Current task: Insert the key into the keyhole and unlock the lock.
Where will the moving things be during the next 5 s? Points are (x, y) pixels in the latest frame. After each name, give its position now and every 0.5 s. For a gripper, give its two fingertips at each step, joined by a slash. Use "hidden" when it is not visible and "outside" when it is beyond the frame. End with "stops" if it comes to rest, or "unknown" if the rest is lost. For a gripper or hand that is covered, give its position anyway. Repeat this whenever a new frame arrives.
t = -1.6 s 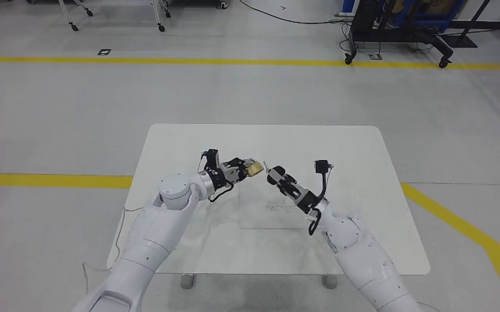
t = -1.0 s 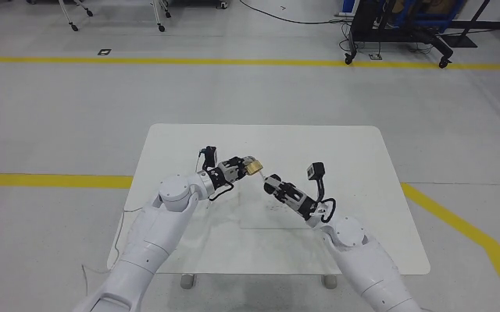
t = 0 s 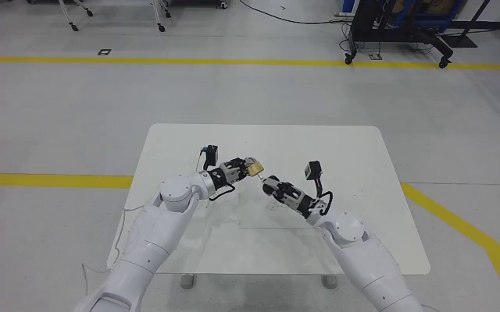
brass padlock: (254, 167) (253, 164) (251, 160) (249, 152) (248, 145) (248, 147) stops
small silver key: (262, 179) (265, 175) (269, 171) (271, 165) (266, 158) stops
robot's left gripper: (257, 160)/(257, 160) (260, 162)/(260, 162) (254, 151)/(254, 151) (249, 143)/(249, 142) (249, 136)/(249, 136) (249, 138)/(249, 138) (247, 137)/(247, 137) (251, 140)/(251, 139) stops
robot's right gripper: (264, 179)/(264, 180) (265, 176)/(265, 176) (275, 166)/(275, 167) (277, 161)/(276, 161) (271, 157)/(271, 157) (269, 156)/(269, 156) (266, 159)/(266, 159) (264, 160)/(264, 160) (269, 158)/(269, 158) stops

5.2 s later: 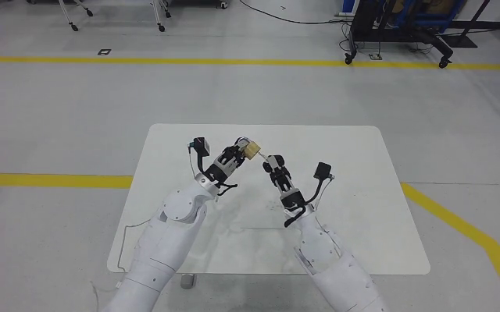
brass padlock: (249, 148) (249, 149) (248, 148) (248, 148) (249, 149) (250, 149) (251, 150) (252, 151) (252, 155) stops
robot's left gripper: (250, 139)/(250, 138) (250, 139)/(250, 139) (249, 138)/(249, 138) (251, 139)/(251, 139) (250, 139)/(250, 139) (251, 140)/(251, 140) (252, 140)/(252, 140) (253, 141)/(253, 141) (252, 144)/(252, 144) (253, 149)/(253, 149) (257, 151)/(256, 151)
robot's right gripper: (269, 155)/(269, 155) (268, 155)/(268, 156) (266, 157)/(266, 157) (264, 156)/(264, 156) (265, 157)/(265, 157) (265, 156)/(265, 156) (260, 158)/(260, 158) (264, 152)/(266, 155) (267, 153)/(272, 164) (291, 156)/(280, 167) (262, 166)/(262, 166)

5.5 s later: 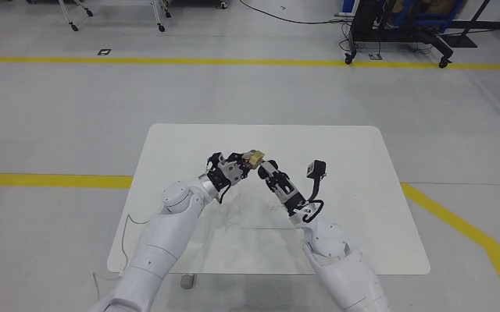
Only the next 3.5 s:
brass padlock: (255, 159) (253, 155) (255, 156) (257, 158) (259, 158) (256, 159) (264, 177) (271, 194)
small silver key: (260, 164) (258, 162) (260, 164) (262, 165) (265, 165) (263, 168) (269, 185) (275, 201)
robot's left gripper: (259, 152)/(259, 152) (255, 145)/(255, 145) (258, 147)/(258, 147) (261, 149)/(260, 149) (262, 149)/(262, 148) (258, 147)/(258, 147) (277, 181)/(277, 180) (275, 196)/(284, 193)
robot's right gripper: (263, 162)/(263, 162) (271, 162)/(266, 168) (268, 160)/(260, 169) (263, 164)/(263, 165) (267, 163)/(266, 164) (290, 151)/(266, 173) (368, 132)/(328, 155) (368, 133)/(328, 155)

